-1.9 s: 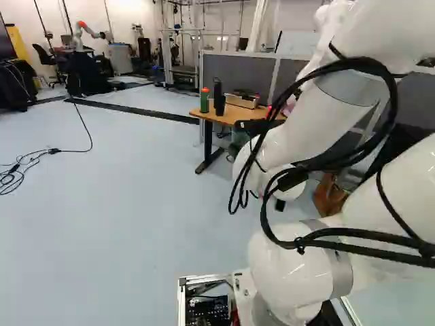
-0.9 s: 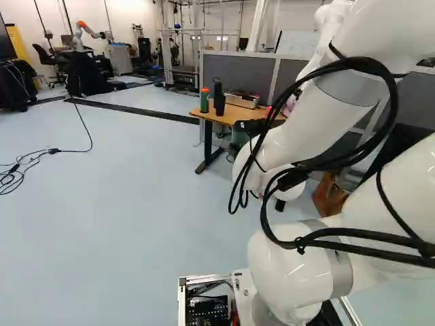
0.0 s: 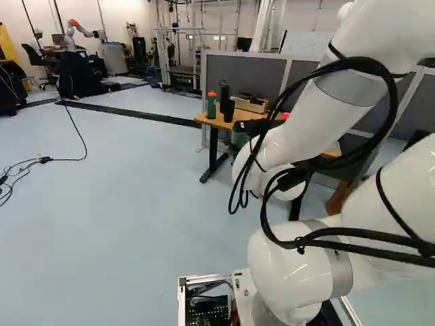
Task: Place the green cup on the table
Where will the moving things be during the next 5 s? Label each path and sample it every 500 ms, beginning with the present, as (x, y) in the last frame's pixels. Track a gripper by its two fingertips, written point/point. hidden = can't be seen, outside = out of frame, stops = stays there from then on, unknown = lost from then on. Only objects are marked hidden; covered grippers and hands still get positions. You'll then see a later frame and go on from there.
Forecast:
white arm's gripper: (233, 143)/(251, 145) (233, 143)/(251, 145) (233, 139)/(250, 140) (235, 130)/(251, 132) (238, 123)/(253, 125) (240, 119)/(255, 121) (242, 115)/(257, 117) (244, 113)/(258, 115) (245, 116)/(260, 118) (246, 121)/(260, 123) (246, 125)/(260, 127)

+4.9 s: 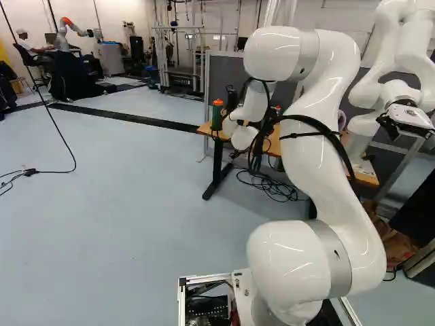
white arm's gripper: (246, 124)/(260, 126) (246, 126)/(261, 128) (244, 127)/(263, 129) (242, 127)/(265, 130) (242, 128)/(266, 132) (241, 131)/(267, 134) (241, 132)/(267, 135) (240, 133)/(268, 136) (239, 134)/(268, 138) (236, 137)/(266, 140) (234, 140)/(265, 143)

